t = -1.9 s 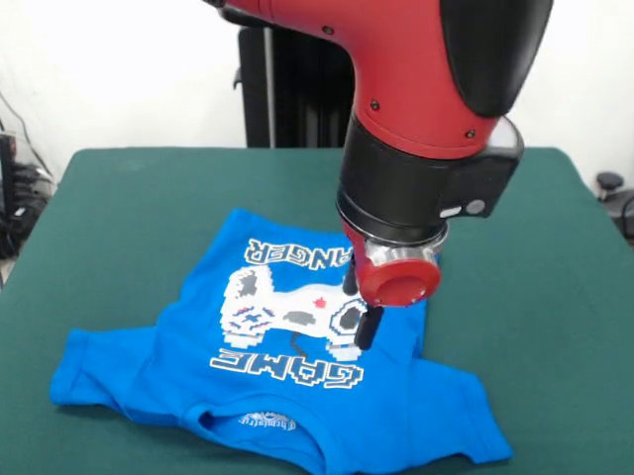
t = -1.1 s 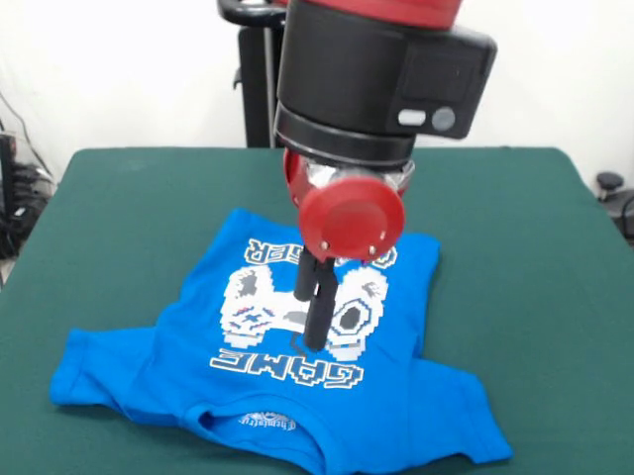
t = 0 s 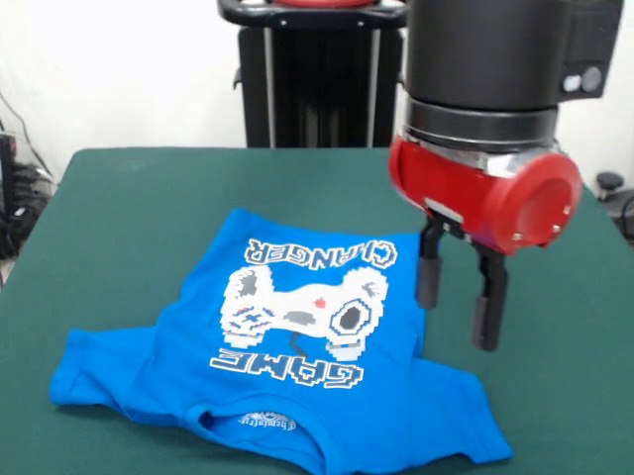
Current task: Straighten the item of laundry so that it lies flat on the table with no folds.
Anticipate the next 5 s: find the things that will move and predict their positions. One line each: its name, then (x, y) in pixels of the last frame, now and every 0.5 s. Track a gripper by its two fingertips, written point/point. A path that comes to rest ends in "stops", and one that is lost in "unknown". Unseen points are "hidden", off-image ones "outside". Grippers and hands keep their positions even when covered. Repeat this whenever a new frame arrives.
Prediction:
gripper: (483, 349)/(440, 316) (511, 379)/(460, 347) (566, 427)/(506, 394) (554, 463)/(497, 428) (535, 460)/(481, 427) (516, 460)/(468, 429) (529, 458)/(486, 430) (520, 444)/(480, 417) (533, 426)/(492, 402) (515, 439)/(474, 413) (516, 448)/(476, 421)

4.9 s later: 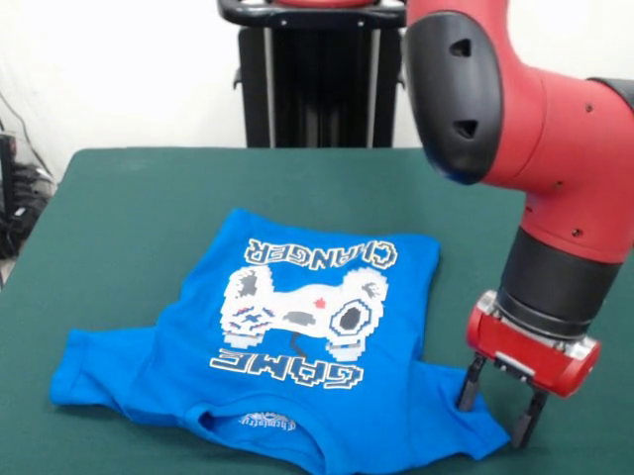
gripper: (516, 447)/(475, 420) (521, 470)/(483, 441) outside/(488, 448) (587, 465)/(556, 434) outside/(613, 404) outside/(597, 379) outside (602, 340)/(602, 340) (550, 341)/(550, 341) (532, 427)/(532, 427) (472, 463)/(472, 463)

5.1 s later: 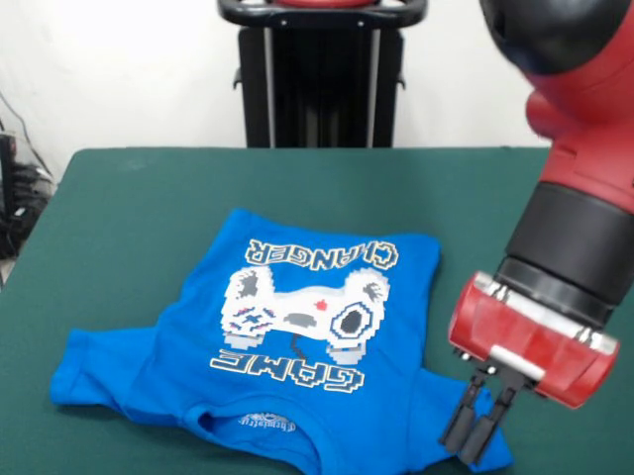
blue printed T-shirt: (296, 351) (296, 351) (296, 351) (296, 351) (296, 351) (296, 352) (299, 355) (307, 361) (311, 364) stops
gripper: (466, 463)/(466, 463) (476, 458)/(476, 458) (497, 454)/(497, 454) (505, 433)/(505, 433) (460, 407)/(460, 407) (420, 409)/(420, 409) (426, 430)/(426, 430) (440, 440)/(440, 440) (489, 445)/(489, 445) (508, 444)/(508, 444) (512, 405)/(512, 405)

